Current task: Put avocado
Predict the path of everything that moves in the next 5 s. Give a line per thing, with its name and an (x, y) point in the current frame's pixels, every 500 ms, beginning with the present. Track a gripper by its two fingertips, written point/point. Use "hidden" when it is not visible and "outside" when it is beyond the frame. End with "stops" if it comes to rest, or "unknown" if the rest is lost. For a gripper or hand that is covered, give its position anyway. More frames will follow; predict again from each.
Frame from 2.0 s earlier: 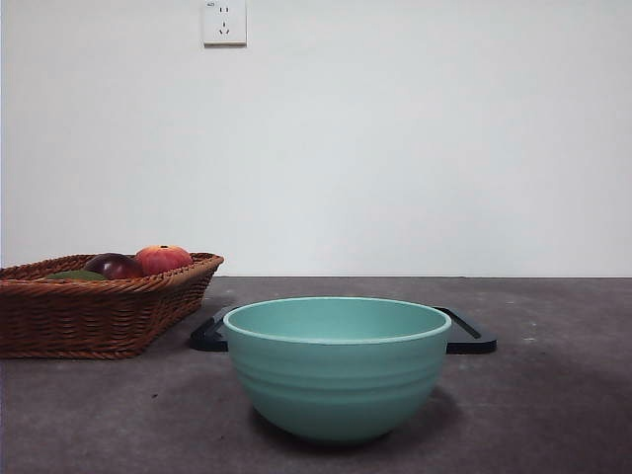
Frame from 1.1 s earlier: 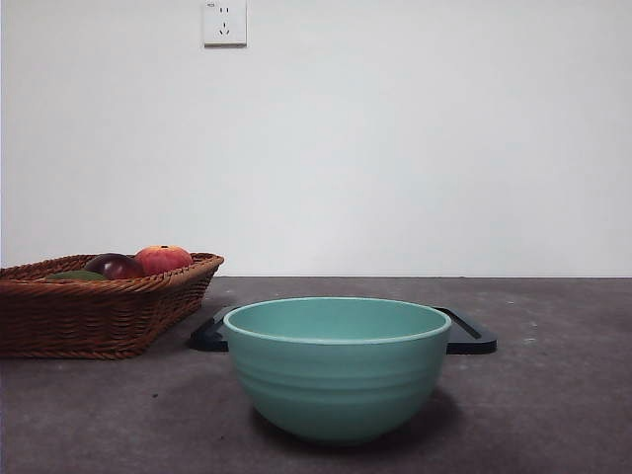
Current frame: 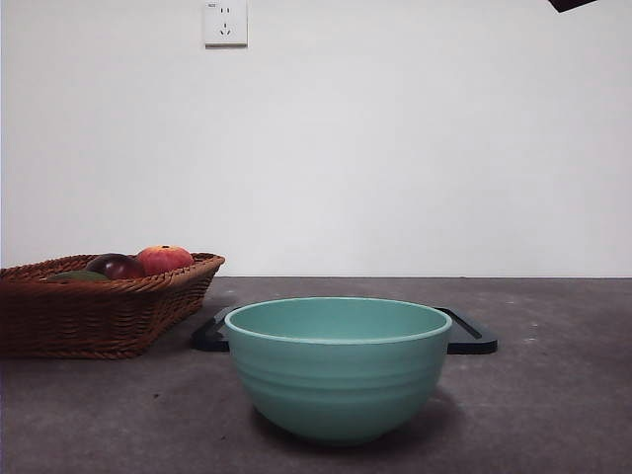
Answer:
green avocado: (74, 290) (74, 290) (74, 290) (74, 290) (74, 290) (60, 264) (134, 149) (281, 168) (332, 304) (335, 351) (351, 361)
left gripper: outside outside (1, 95)/(61, 71) (15, 251)/(114, 232) (24, 312)/(117, 302) (33, 277)/(105, 276) (102, 162)/(187, 161) (244, 187)/(343, 174) (294, 308)/(401, 315) (298, 357)/(422, 348) (222, 133)/(334, 73)
right gripper: (555, 8)/(630, 57) (586, 44)/(630, 99) (586, 45)/(630, 99) (588, 46)/(630, 101) (594, 53)/(630, 108) stops

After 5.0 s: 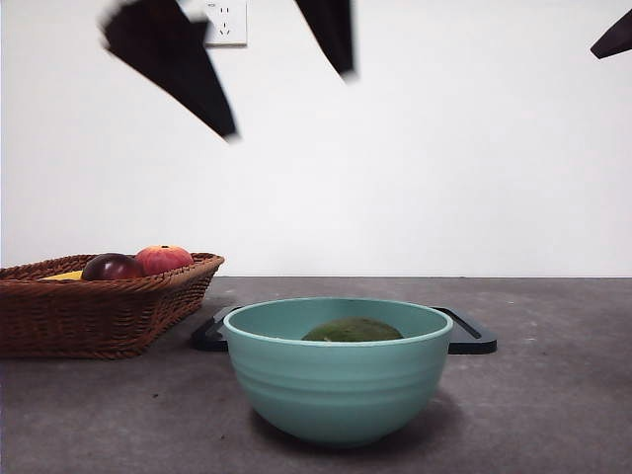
green avocado: (352, 361) (349, 361) (349, 361) (349, 361) (333, 359) (348, 344) (344, 272) (341, 295) stops
teal bowl: (339, 370) (339, 370) (339, 370) (339, 370) (339, 370) (369, 354) (347, 275) (343, 296) stops
left gripper: (232, 137)/(349, 76) (0, 44)/(10, 6) outside outside outside outside outside outside outside outside outside
right gripper: (594, 53)/(630, 108) (611, 71)/(630, 126) (600, 96)/(627, 149) (385, 240)/(499, 280) (412, 369)/(512, 381) (441, 333)/(459, 331) (404, 260)/(415, 262) (397, 246)/(427, 249) (412, 137)/(498, 143) (584, 80)/(630, 99) outside

